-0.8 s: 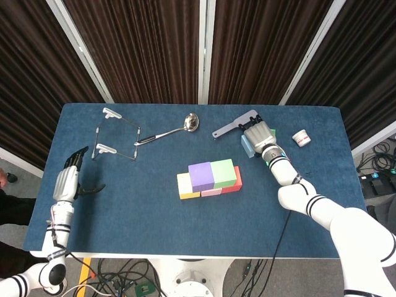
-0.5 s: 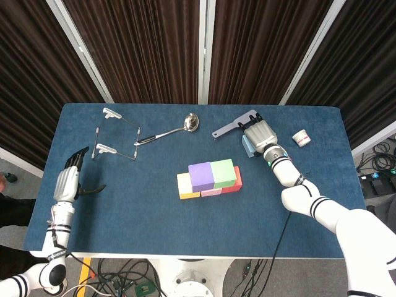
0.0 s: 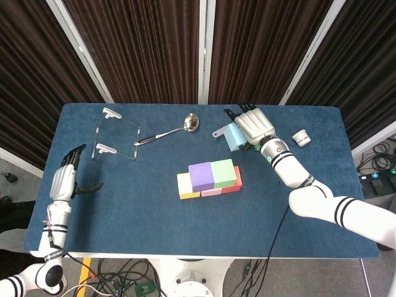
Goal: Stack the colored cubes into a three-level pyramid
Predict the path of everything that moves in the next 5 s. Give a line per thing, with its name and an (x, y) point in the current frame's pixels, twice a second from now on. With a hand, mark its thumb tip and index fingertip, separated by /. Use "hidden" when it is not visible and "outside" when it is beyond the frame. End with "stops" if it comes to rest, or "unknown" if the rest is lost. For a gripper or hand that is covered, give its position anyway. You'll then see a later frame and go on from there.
light blue cube: (238, 135) (222, 149) (216, 165) (214, 168) (213, 168) stops
left robot hand: (103, 183)/(86, 145) (98, 187)/(84, 145) (97, 189)/(84, 147) (96, 190)/(83, 148) (96, 189)/(82, 148) (94, 189)/(81, 148) stops
right robot hand: (242, 148)/(225, 110) (223, 164)/(211, 119) (216, 178)/(204, 135) (213, 181)/(200, 139) (211, 181)/(198, 139) stops

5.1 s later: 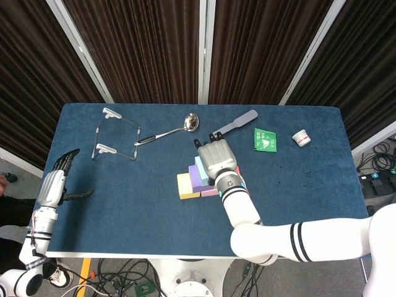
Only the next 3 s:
left robot hand: (94, 190)/(79, 149) (94, 190)/(80, 150) (94, 191)/(80, 149) (95, 190)/(81, 149) (95, 190)/(82, 149) (93, 189)/(79, 148) (87, 187)/(73, 144)
right robot hand: (209, 181)/(195, 140) (209, 181)/(194, 138) (207, 182)/(193, 138) (207, 182)/(194, 139) (206, 182)/(194, 138) (222, 178)/(212, 131) (264, 166)/(259, 111)

